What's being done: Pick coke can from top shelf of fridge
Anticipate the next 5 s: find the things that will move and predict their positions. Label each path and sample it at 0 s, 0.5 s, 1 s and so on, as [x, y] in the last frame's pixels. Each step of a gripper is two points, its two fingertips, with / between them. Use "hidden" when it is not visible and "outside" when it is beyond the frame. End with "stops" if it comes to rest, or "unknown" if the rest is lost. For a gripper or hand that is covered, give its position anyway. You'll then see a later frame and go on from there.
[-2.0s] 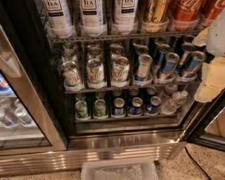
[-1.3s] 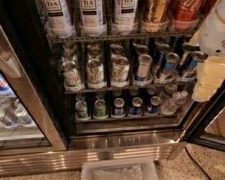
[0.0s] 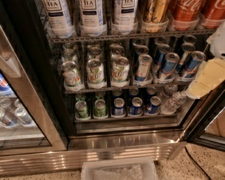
robot gripper: [188, 94]/[208, 40] [186, 99]/[216, 48] [184, 106]/[223, 62] [180, 97]/[222, 55] [177, 96]/[220, 54] [171, 89]/[221, 53] [169, 76]/[224, 43] [167, 66]/[224, 33] [162, 57]/[224, 25] [162, 34]/[211, 9] [168, 18]/[201, 4]

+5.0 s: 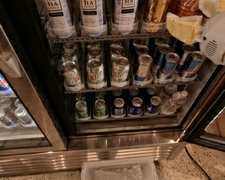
robot gripper: [168, 18]/[201, 4] [172, 19]/[205, 5] [170, 18]/[202, 5] [166, 19]/[197, 6] [168, 19]/[198, 8] [170, 20]/[198, 11] [168, 22]/[196, 14] [170, 21]/[199, 13] [173, 19]/[202, 11] [173, 12]/[203, 4] [174, 5]/[205, 0]

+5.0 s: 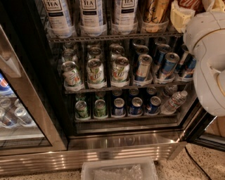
red Coca-Cola can: [186, 12] [186, 12] [186, 12] [186, 12] [186, 12] [185, 11] [186, 11] [186, 11] [185, 10] [187, 6] [188, 5]
robot gripper: [174, 5]/[205, 0] [173, 4]/[205, 0] [172, 7]/[205, 1] [171, 10]/[206, 2] [171, 10]/[205, 2] [171, 8]/[205, 1] [173, 6]/[204, 0] [173, 5]/[204, 0] [171, 5]/[203, 0] [174, 1]/[204, 0] [176, 0]/[204, 0]

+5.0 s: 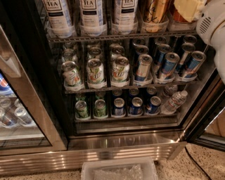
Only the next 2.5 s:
red Coca-Cola can: [188, 5] [181, 10] [173, 15] [172, 17] [184, 18] [194, 19]
robot gripper: [176, 0]/[204, 0] [169, 8]/[197, 4] [161, 15]/[189, 7] [162, 15]/[189, 7] [175, 15]/[202, 7] [184, 16]/[212, 7]

